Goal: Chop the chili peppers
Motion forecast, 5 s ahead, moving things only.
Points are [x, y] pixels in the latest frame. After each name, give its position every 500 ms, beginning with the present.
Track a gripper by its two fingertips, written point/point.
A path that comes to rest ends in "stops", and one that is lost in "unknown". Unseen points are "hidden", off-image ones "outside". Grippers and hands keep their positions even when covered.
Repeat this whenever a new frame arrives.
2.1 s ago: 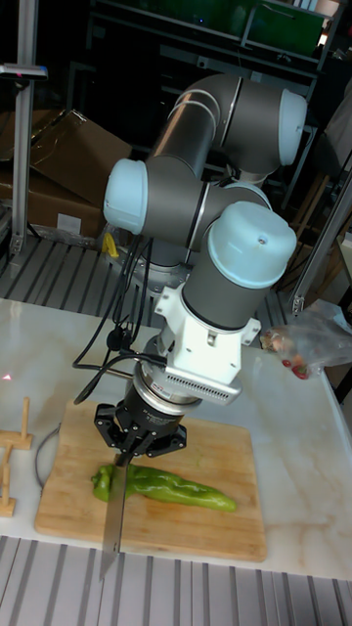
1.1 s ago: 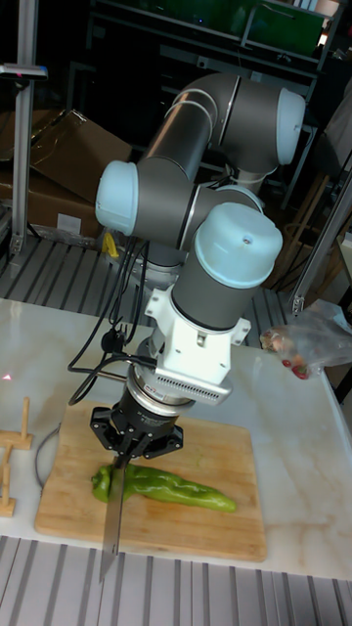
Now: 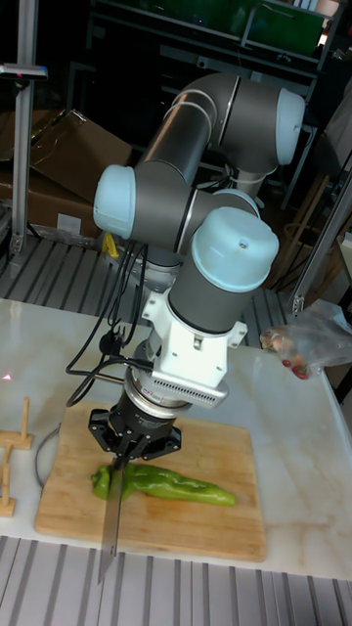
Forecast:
kitchen knife: [113, 513] [112, 514] [111, 515] [109, 515] [108, 514] [107, 514] [107, 514] [107, 514] [107, 514] [107, 515] [105, 509]
green chili pepper: [158, 484] [158, 485] [157, 485] [156, 485] [156, 484] [156, 484] [156, 484] [156, 484] [155, 483] [155, 483] [151, 479]
chili pepper stem end: [101, 482] [101, 482] [100, 481] [99, 481] [99, 481] [98, 480] [98, 480] [98, 480] [98, 479] [97, 477] [94, 476]
chili pepper slice: [120, 482] [119, 482] [119, 482] [119, 482] [118, 481] [118, 481] [118, 481] [118, 481] [118, 480] [118, 480] [115, 476]
black two-finger gripper: [114, 468]/[122, 470] [113, 469]/[121, 471] [112, 471]/[120, 472] [110, 471]/[118, 472] [109, 470]/[117, 471] [108, 470]/[115, 471] [107, 471]/[115, 472] [106, 471]/[114, 472] [106, 472]/[113, 473] [105, 473]/[113, 473] [103, 466]/[111, 466]

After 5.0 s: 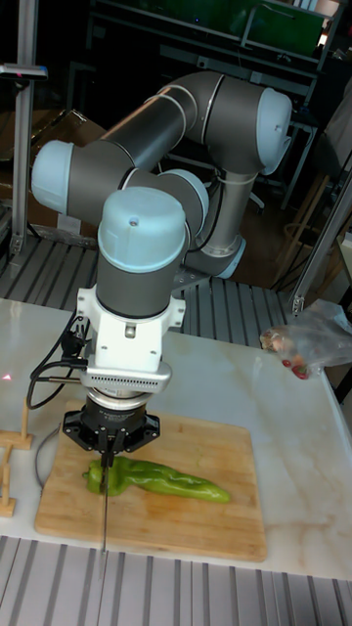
kitchen knife: [105, 509] [104, 504] [103, 499] [102, 495] [100, 492] [101, 492] [102, 491] [102, 489] [102, 487] [101, 491] [102, 494]
black two-finger gripper: [103, 466]/[111, 466] [102, 462]/[109, 462] [100, 457]/[108, 458] [99, 453]/[107, 454] [97, 450]/[105, 451] [99, 450]/[107, 451] [100, 449]/[107, 450] [100, 449]/[108, 449] [101, 448]/[108, 449] [99, 451]/[107, 452] [100, 454]/[108, 454]

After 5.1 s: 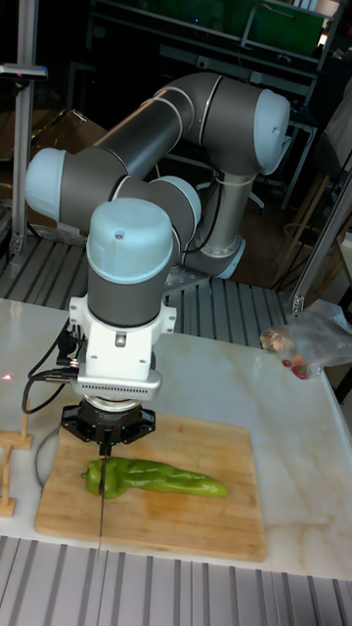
kitchen knife: [102, 495] [102, 502] [102, 510] [112, 503] [124, 494] [129, 488] [133, 484] [135, 485] [137, 485] [135, 488] [131, 491]
green chili pepper: [150, 478] [156, 478] [163, 479] stops
chili pepper stem end: [92, 477] [90, 476] [87, 475] [84, 475] stops
black two-finger gripper: [101, 454]/[108, 455] [100, 460]/[108, 460] [100, 465]/[108, 466] [109, 460]/[118, 460] [121, 451]/[129, 452] [126, 445]/[134, 446] [130, 440]/[138, 441] [131, 441]/[139, 442] [133, 442]/[141, 443] [131, 446]/[139, 447] [128, 451]/[135, 452]

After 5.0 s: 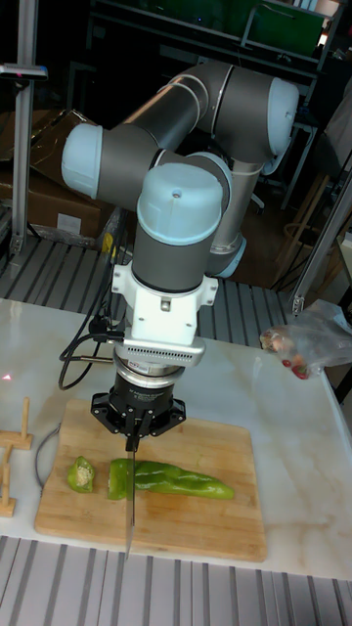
kitchen knife: [131, 491] [130, 493] [130, 493] [130, 493] [130, 494] [130, 495] [129, 495] [129, 496] [128, 498] stops
black two-finger gripper: [128, 451]/[135, 452] [127, 453]/[135, 453] [127, 454]/[134, 454] [126, 454]/[134, 455] [127, 455]/[134, 456] [129, 456]/[137, 457] [129, 456]/[137, 457] [129, 457]/[136, 458] [129, 458]/[136, 459] stops

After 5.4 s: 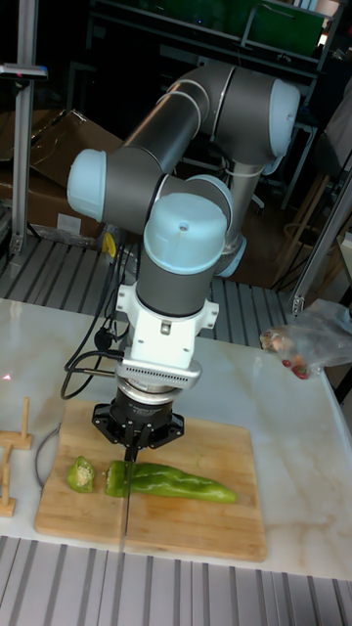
kitchen knife: [126, 500] [126, 502] [125, 505] [123, 509] [122, 514] [121, 519] [130, 509] [142, 495] [150, 493] [156, 495] [157, 494]
green chili pepper: [165, 481] [165, 482] [165, 482] [168, 484] [172, 486] [175, 488] stops
chili pepper slice: [115, 479] [115, 479] [115, 479] [114, 481] [112, 482] stops
black two-finger gripper: [127, 460]/[134, 461] [126, 462]/[133, 463] [125, 463]/[133, 464] [124, 467]/[132, 468] [123, 472]/[131, 473] [122, 476]/[130, 478] [131, 466]/[138, 467] [141, 451]/[149, 452] [147, 449]/[155, 450] [152, 451]/[160, 452] [153, 451]/[161, 452]

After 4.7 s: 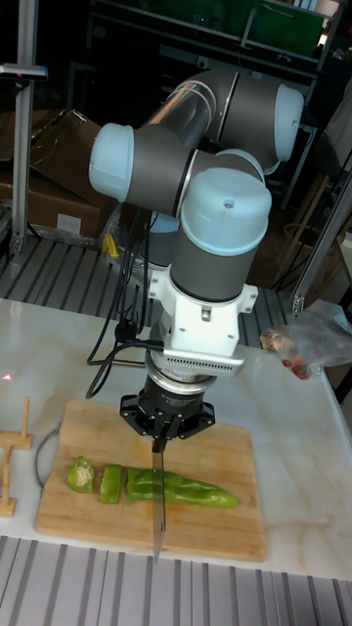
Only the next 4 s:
kitchen knife: [159, 495] [156, 494] [154, 492] [153, 496] [152, 500] [151, 503] [150, 505] [150, 507] [150, 510]
black two-finger gripper: [154, 452]/[162, 453] [152, 451]/[160, 452] [150, 449]/[158, 451] [149, 454]/[157, 455] [148, 458]/[156, 459] [147, 461]/[155, 462] [147, 463]/[155, 464] [147, 465]/[155, 467] [147, 467]/[155, 468]

